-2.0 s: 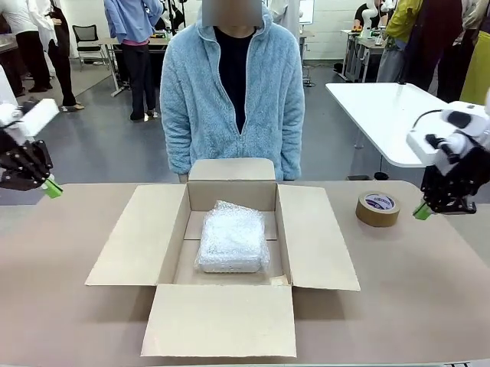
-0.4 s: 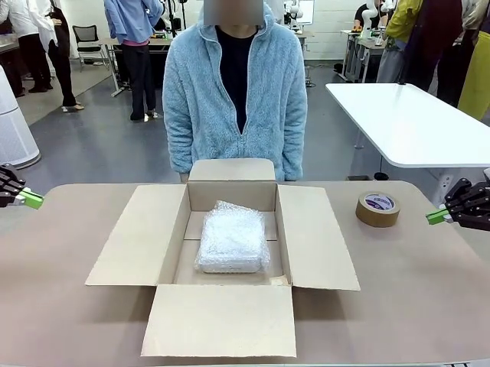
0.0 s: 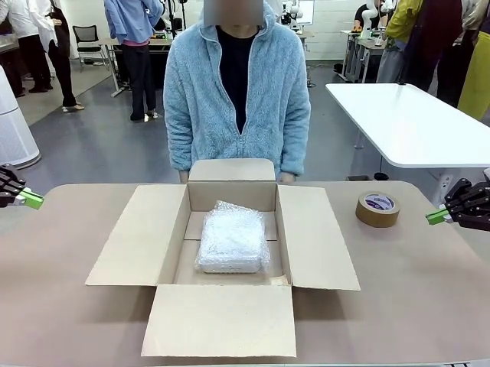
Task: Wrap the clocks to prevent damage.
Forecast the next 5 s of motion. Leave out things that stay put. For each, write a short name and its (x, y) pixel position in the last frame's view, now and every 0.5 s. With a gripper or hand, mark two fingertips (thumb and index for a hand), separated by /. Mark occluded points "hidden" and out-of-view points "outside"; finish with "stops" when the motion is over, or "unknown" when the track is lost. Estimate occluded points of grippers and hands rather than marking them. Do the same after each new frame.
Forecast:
hand on the left: (190, 189)/(185, 197) (191, 187)/(186, 196) (199, 181)/(195, 189) (197, 165)/(195, 177) (161, 241)/(156, 261) (162, 257)/(163, 280) (198, 211)/(186, 248) (219, 219)/(194, 246) (219, 223)/(194, 248) stops
hand on the right: (279, 186)/(283, 194) (271, 165)/(267, 175) (254, 179)/(260, 185) (247, 188)/(260, 192) (247, 188)/(262, 192) (247, 189)/(263, 192) (246, 183)/(259, 186) (262, 180)/(269, 185) (285, 189)/(288, 197) (280, 189)/(284, 198) (280, 190)/(284, 198)
robot's right gripper: (428, 220)/(428, 221) (428, 219)/(428, 220) (428, 219)/(428, 220) (427, 219)/(428, 220) (427, 219)/(428, 220) (427, 219)/(427, 220) (427, 219)/(427, 220) (427, 219)/(427, 220) (427, 219)/(428, 220) (415, 224)/(415, 225) (372, 230)/(372, 230)

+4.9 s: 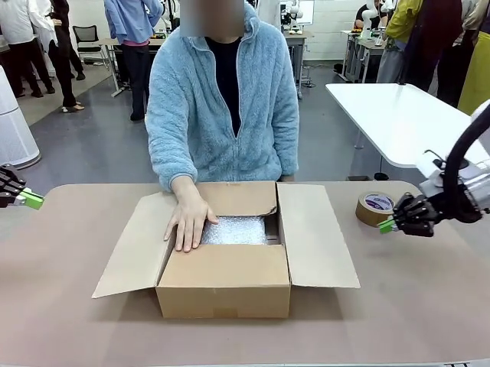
robot's right gripper: (379, 230)/(379, 230) (364, 232)/(364, 232) (365, 232)/(365, 232) (350, 242)/(350, 243) (331, 243)/(331, 244) (327, 231)/(327, 231) (319, 203)/(320, 203) (304, 197)/(304, 197) (295, 211)/(295, 211) (296, 209)/(296, 209) (287, 212)/(288, 213)

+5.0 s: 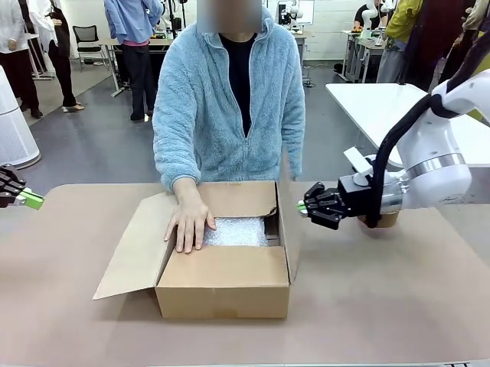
roll of brown packing tape: (377, 209) (377, 209) (377, 209) (377, 209) (377, 209) (377, 209) (377, 209) (377, 209) (377, 209) (377, 209) (348, 180)
hand on the left: (215, 229)/(198, 248) (216, 229)/(200, 248) (218, 214)/(204, 231) (220, 177)/(212, 190) (215, 161)/(211, 172) (201, 179)/(196, 188) (190, 192)/(185, 201) (192, 191)/(188, 200) (195, 189)/(191, 199) (198, 188)/(194, 198) (210, 180)/(205, 190)
hand on the right: outside outside (283, 192)/(287, 200) (283, 192)/(287, 201) (283, 193)/(287, 201) (282, 192)/(286, 201) (286, 192)/(291, 200) (312, 192)/(321, 198) (338, 191)/(351, 196) (359, 193)/(375, 196) (336, 168)/(347, 175)
robot's left gripper: (41, 205)/(41, 205) (41, 205)/(41, 205) (41, 205)/(41, 205) (41, 205)/(41, 205) (41, 205)/(41, 205) (41, 205)/(41, 205) (68, 229)/(68, 229) (108, 244)/(108, 244) (128, 217)/(128, 217) (156, 206)/(156, 206) (181, 213)/(181, 213)
robot's right gripper: (287, 212)/(288, 213) (258, 214)/(258, 214) stops

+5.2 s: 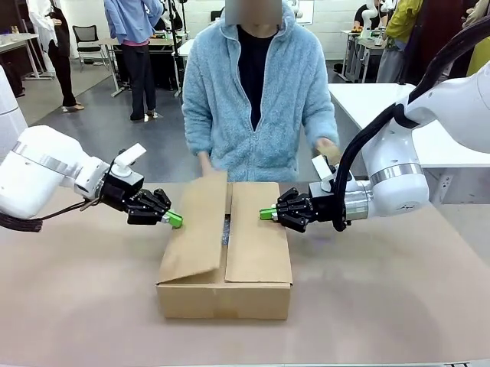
roll of brown packing tape: (328, 161) (262, 144) (246, 153) (230, 161) (229, 170) (227, 179) (226, 184) (225, 185) (226, 180) (228, 170) (231, 161)
hand on the left: (217, 175)/(212, 186) (239, 136)/(236, 141) (231, 142)/(229, 151) (224, 148)/(223, 160) (221, 203)/(219, 215) (218, 258)/(215, 271) (220, 280)/(218, 294) (226, 280)/(224, 295) (237, 277)/(228, 297) (249, 272)/(231, 301) (252, 271)/(231, 301)
hand on the right: (319, 149)/(329, 158) (269, 136)/(268, 152) (249, 136)/(253, 155) (228, 137)/(238, 158) (228, 148)/(238, 166) (227, 159)/(238, 173) (226, 164)/(237, 177) (225, 166)/(236, 180) (225, 161)/(236, 175) (226, 150)/(237, 165) (230, 142)/(239, 155)

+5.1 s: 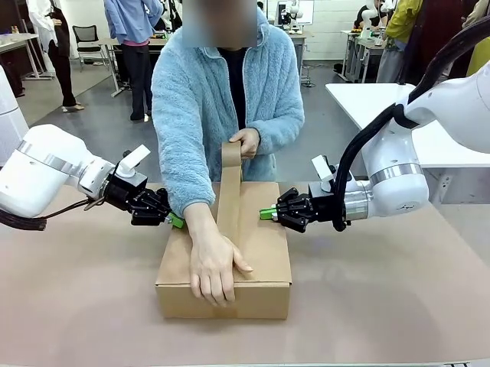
roll of brown packing tape: (231, 160) (231, 164) (233, 174) (233, 180) (233, 181) (246, 180) (305, 178) (357, 204) (367, 209) stops
hand on the left: (252, 271)/(231, 300) (252, 269)/(231, 300) (253, 270)/(232, 301) (256, 243)/(242, 268) (251, 191)/(246, 211) (246, 181)/(249, 195) (243, 188)/(250, 194) (243, 188)/(250, 195) (218, 183)/(218, 191) (197, 186)/(193, 195) (192, 187)/(188, 196)
hand on the right: (230, 141)/(240, 153) (230, 149)/(240, 158) (232, 162)/(241, 169) (232, 171)/(242, 177) (232, 170)/(242, 178) (243, 165)/(254, 175) (291, 164)/(305, 174) (337, 189)/(351, 193) (304, 188)/(311, 197) outside outside
robot's left gripper: (184, 224)/(184, 224) (184, 224)/(184, 224) (184, 224)/(184, 224) (184, 224)/(184, 224) (184, 224)/(184, 224) (184, 224)/(184, 224) (184, 224)/(184, 224) (184, 224)/(184, 224) (184, 224)/(184, 224) (184, 224)/(184, 224) (165, 197)/(165, 196)
robot's right gripper: (260, 215)/(260, 215) (260, 215)/(260, 215) (260, 215)/(260, 215) (260, 215)/(260, 215) (260, 215)/(260, 215) (260, 215)/(260, 215) (260, 215)/(260, 215) (260, 215)/(260, 215) (260, 215)/(260, 215) (260, 215)/(260, 215) (270, 184)/(270, 185)

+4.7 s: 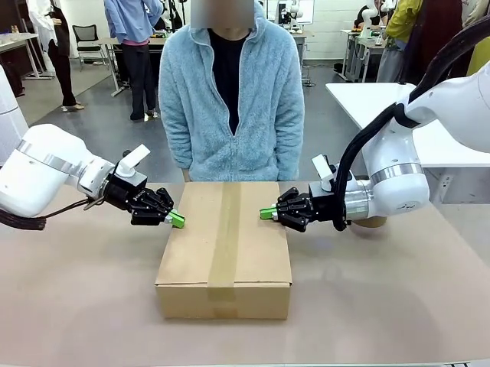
brown cardboard box: (225, 251) (225, 251) (225, 251) (225, 251) (224, 250) (221, 228) (227, 195) (280, 162) (344, 129) (389, 108) hidden
hand on the left: (193, 187)/(189, 196) (191, 188)/(187, 197) (199, 182)/(195, 189) (179, 189)/(181, 203) (185, 182)/(177, 206) (186, 165)/(176, 188) (194, 141)/(182, 160) (247, 123)/(243, 139) (311, 107)/(316, 120) (356, 96)/(369, 106) (374, 92)/(385, 101)
hand on the right: outside outside (274, 171)/(279, 176) (298, 191)/(294, 207) (281, 184)/(286, 213) (268, 163)/(279, 191) (270, 142)/(282, 161) (296, 121)/(309, 134) (329, 99)/(341, 108) (351, 85)/(363, 90) outside
robot's left gripper: (183, 223)/(184, 223) (139, 178)/(139, 178) (107, 164)/(107, 164) (110, 168)/(110, 168) (110, 167)/(110, 167) (110, 167)/(110, 167) (98, 171)/(118, 156) (95, 174)/(120, 156) stops
robot's right gripper: (260, 213)/(261, 214) (285, 167)/(285, 167) (306, 158)/(306, 158) (307, 160)/(307, 160) (306, 160)/(306, 160) (306, 160)/(306, 160) (310, 147)/(310, 171) (303, 154)/(304, 174) (305, 152)/(307, 179) (307, 151)/(309, 179) (308, 148)/(307, 167)

